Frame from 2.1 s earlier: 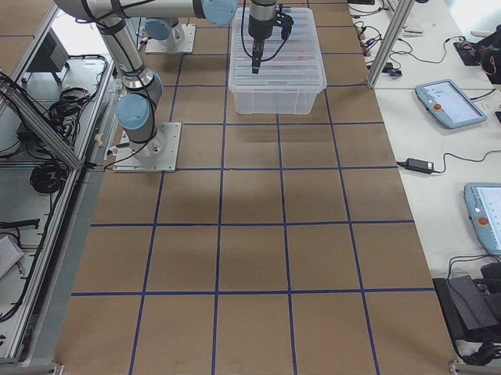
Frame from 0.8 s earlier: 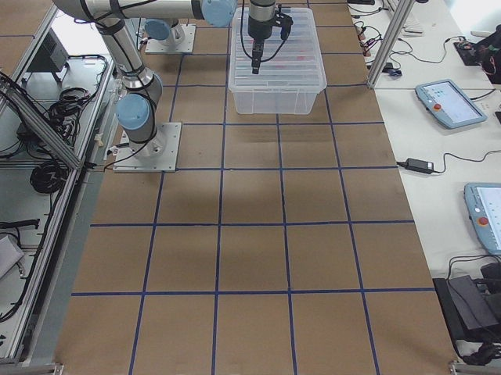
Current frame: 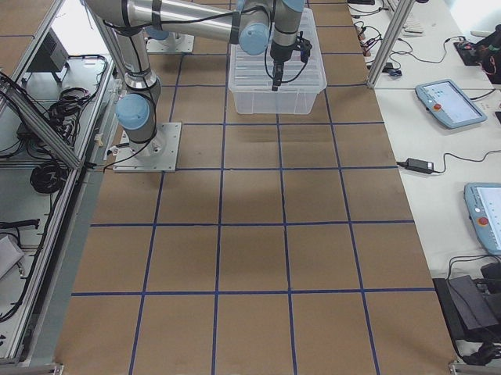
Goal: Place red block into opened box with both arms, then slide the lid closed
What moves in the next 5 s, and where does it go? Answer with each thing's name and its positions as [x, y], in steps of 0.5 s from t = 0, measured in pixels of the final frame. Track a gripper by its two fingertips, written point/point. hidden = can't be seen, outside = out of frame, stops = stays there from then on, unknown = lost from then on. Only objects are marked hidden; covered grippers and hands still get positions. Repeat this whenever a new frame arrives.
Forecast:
clear plastic box lid: [276, 47] [276, 47] [276, 47] [276, 47] [277, 50] [277, 53] [277, 57] [277, 61] [277, 67] [277, 72] [277, 73]
robot's left gripper: outside outside outside outside outside outside outside outside [279, 4]/[279, 11] [276, 14]/[277, 21] [276, 20]/[278, 26]
robot's right gripper: [275, 74]/[274, 90] [278, 80]/[278, 96] [280, 84]/[280, 99] [281, 85]/[281, 101] [281, 88]/[282, 103] [282, 91]/[283, 107] [284, 99]/[285, 115] [284, 106]/[287, 123] [283, 115]/[288, 132] [283, 119]/[288, 137] [283, 121]/[288, 138]

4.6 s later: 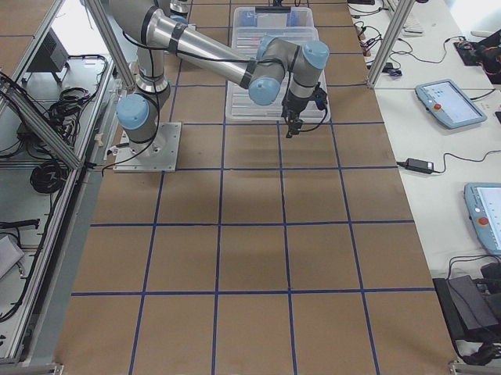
robot's left gripper: [275, 16]/[277, 22] [276, 20]/[278, 26] [278, 19]/[279, 21] outside outside [288, 2]/[289, 6] [281, 15]/[282, 19] [280, 28]/[280, 32] [275, 35]/[276, 38] [276, 32]/[278, 39] [281, 11]/[283, 20]
robot's right gripper: [283, 120]/[288, 137] [283, 121]/[289, 139] [283, 123]/[289, 140] [284, 122]/[289, 140] [289, 109]/[294, 127] [286, 91]/[292, 108] [280, 81]/[285, 99] [279, 84]/[283, 101] stops

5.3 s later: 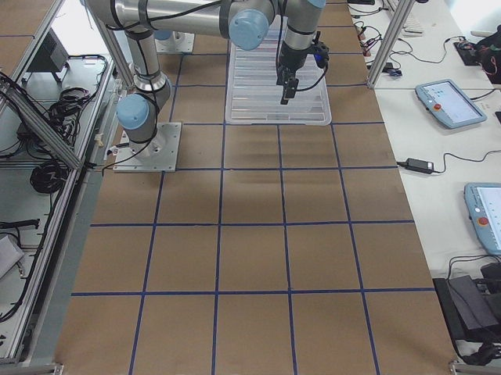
clear plastic box lid: [277, 76] [277, 76] [277, 76] [277, 76] [277, 76] [277, 76] [277, 75] [277, 71] [277, 66] [276, 62] [276, 55]
robot's left gripper: outside/[284, 9] outside outside outside outside outside outside outside stops
robot's right gripper: [279, 86]/[283, 104] [280, 92]/[284, 111] [285, 106]/[288, 125] [285, 117]/[288, 136] [287, 125]/[290, 143] [286, 126]/[289, 144] [286, 125]/[289, 143] [286, 123]/[289, 141] [285, 118]/[287, 135] [285, 106]/[285, 123] [283, 97]/[283, 113]

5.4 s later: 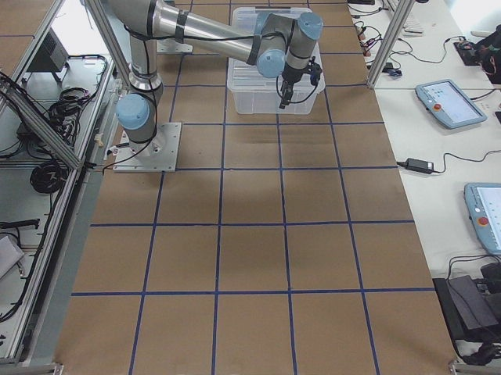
robot's right gripper: [282, 91]/[281, 107] [286, 83]/[284, 99] [272, 53]/[268, 69] [261, 39]/[257, 53] stops

